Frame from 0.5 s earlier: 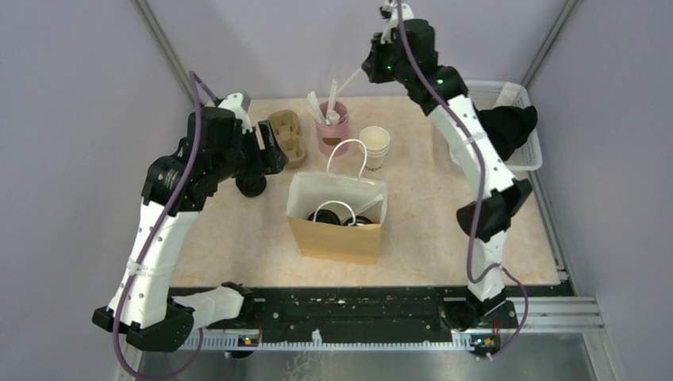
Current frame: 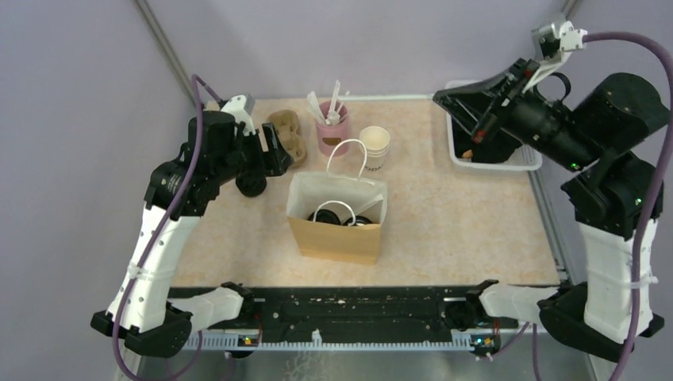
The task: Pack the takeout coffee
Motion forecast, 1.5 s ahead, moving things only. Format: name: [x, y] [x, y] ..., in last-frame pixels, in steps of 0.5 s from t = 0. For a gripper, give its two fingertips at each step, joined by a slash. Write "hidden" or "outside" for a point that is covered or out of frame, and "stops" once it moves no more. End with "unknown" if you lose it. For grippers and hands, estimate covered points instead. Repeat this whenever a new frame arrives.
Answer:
white wrapped straw: [390, 98] [360, 200] [353, 215] [341, 218]
robot's right gripper: [431, 93]/[431, 93] [381, 175]/[381, 175] [354, 208]/[354, 208] [339, 216]/[339, 216]

